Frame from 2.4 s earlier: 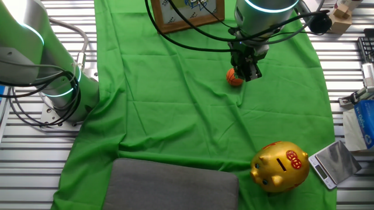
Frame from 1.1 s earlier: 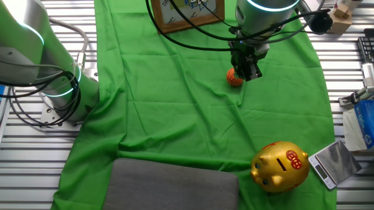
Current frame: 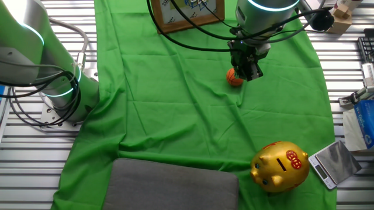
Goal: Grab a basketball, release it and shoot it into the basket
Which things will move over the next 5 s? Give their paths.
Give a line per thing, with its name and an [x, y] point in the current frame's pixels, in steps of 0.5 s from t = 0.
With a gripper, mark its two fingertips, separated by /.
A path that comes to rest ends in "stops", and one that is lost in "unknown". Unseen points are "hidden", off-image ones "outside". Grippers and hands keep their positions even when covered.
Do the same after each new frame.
gripper: [238, 76]/[238, 76] [238, 76]/[238, 76] [240, 77]/[240, 77] [256, 84]/[256, 84] [268, 89]/[268, 89] [268, 90]/[268, 90] [268, 90]/[268, 90] [268, 90]/[268, 90] [268, 90]/[268, 90] [268, 85]/[268, 85] [255, 74]/[256, 74]

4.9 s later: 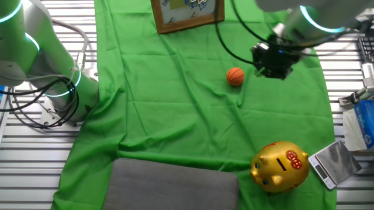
small orange basketball: [235, 76] [235, 76] [235, 76] [235, 76] [235, 76] [234, 76] [233, 76] [237, 73] [244, 62] [244, 58] [243, 58]
gripper: [258, 75]/[258, 75] [247, 71]/[250, 74] [235, 64]/[246, 74] [229, 63]/[247, 78] [227, 65]/[245, 80] [227, 66]/[244, 81] [230, 70]/[240, 79] [235, 66]/[245, 75] [241, 55]/[252, 65] [241, 51]/[252, 61] [241, 50]/[252, 60]

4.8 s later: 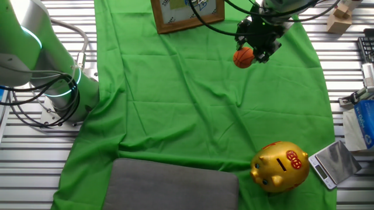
small orange basketball: [244, 58] [243, 58] [243, 57] [243, 57] [243, 57] [243, 57] [241, 50] [235, 37] [224, 20] [220, 12] [219, 12]
gripper: [241, 50]/[252, 61] [240, 50]/[251, 61] [241, 50]/[252, 60] [240, 50]/[251, 60] [240, 50]/[251, 60] [240, 50]/[251, 60] [240, 49]/[251, 60] [234, 31]/[245, 43] [220, 12]/[231, 24] [216, 3]/[226, 15] [217, 4]/[227, 16]

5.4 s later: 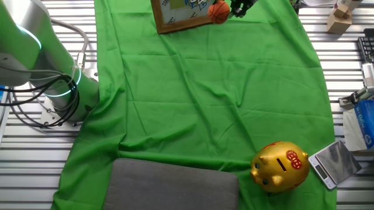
small orange basketball: [219, 12] [219, 12] [219, 12] [208, 5] [202, 1] hidden hidden hidden [198, 25] [200, 75] [204, 159]
gripper: [216, 5]/[227, 16] [215, 5]/[227, 16] [215, 5]/[227, 15] outside/[217, 6] outside outside outside outside outside outside outside

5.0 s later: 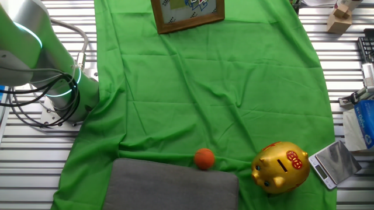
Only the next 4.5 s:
gripper: outside outside outside outside outside outside outside [215, 10]/[215, 10] stops

